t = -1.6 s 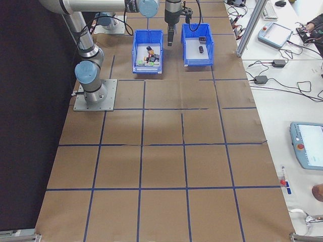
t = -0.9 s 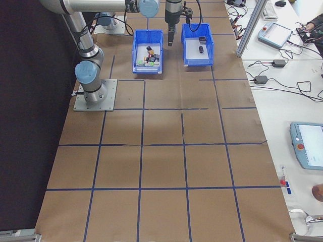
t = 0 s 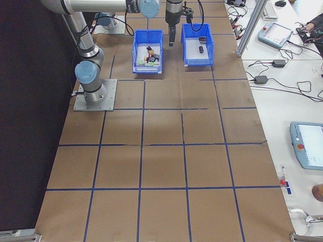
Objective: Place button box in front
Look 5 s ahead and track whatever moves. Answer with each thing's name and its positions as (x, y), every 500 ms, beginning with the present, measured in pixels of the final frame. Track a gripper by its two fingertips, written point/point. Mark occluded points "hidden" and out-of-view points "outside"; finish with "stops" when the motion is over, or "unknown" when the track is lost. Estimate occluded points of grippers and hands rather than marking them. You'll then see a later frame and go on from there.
blue bin with colored buttons: (148, 52) (148, 52) (148, 52) (148, 52) (148, 52) (148, 52) (148, 52) (148, 52) (148, 52) (151, 49) (158, 42)
blue bin with black parts: (197, 45) (197, 45) (197, 45) (197, 45) (197, 45) (197, 45) (197, 45) (197, 45) (197, 45) (200, 46) (206, 47)
right gripper: (171, 46)/(171, 40) (185, 44)/(178, 38) (199, 42)/(184, 35) (202, 36)/(182, 33) (200, 32)/(179, 31) (196, 31)/(177, 32) (193, 34)/(175, 35) (191, 38)/(174, 39) (186, 40)/(179, 40) (187, 41)/(185, 41) (193, 42)/(190, 42)
left gripper: outside outside outside (143, 24)/(127, 24) (143, 28)/(126, 28) (141, 35)/(125, 35) (141, 41)/(125, 41) (142, 45)/(127, 45) (138, 46)/(132, 46) (140, 43)/(137, 43) (146, 35)/(143, 35)

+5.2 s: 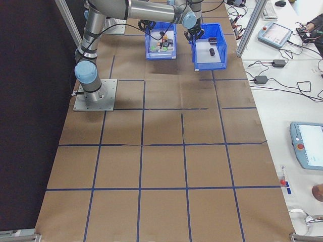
blue bin with colored buttons: (161, 39) (182, 37) (202, 34) (205, 38) (208, 41) (210, 45) (209, 48) stops
blue bin with black parts: (208, 47) (212, 53) (216, 59) (207, 64) (197, 70) (188, 75) (177, 74) (168, 71) (160, 64) (155, 58) (156, 56)
right gripper: (195, 42)/(193, 42) (199, 47)/(196, 47) (202, 51)/(199, 51) (192, 56)/(190, 56) (182, 61)/(180, 61) (173, 66)/(170, 66) (162, 65)/(159, 65) (152, 63)/(149, 63) (146, 56)/(143, 56) (141, 51)/(139, 51) (142, 50)/(139, 50)
left gripper: (148, 31)/(146, 31) (170, 30)/(167, 30) (191, 29)/(188, 29) (193, 33)/(190, 33) (194, 37)/(192, 37) (196, 41)/(193, 41) (200, 37)/(189, 38) (203, 35)/(186, 36) outside outside outside

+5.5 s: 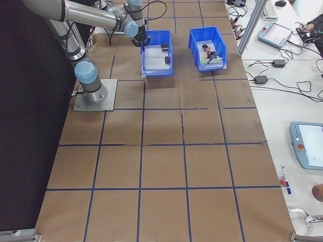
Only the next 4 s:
right gripper: (143, 48)/(140, 48) (145, 48)/(138, 48) (148, 47)/(136, 47) (151, 47)/(136, 47) (161, 47)/(147, 44) (170, 46)/(157, 41) (176, 50)/(169, 43) (179, 51)/(178, 45) (180, 48)/(179, 42)

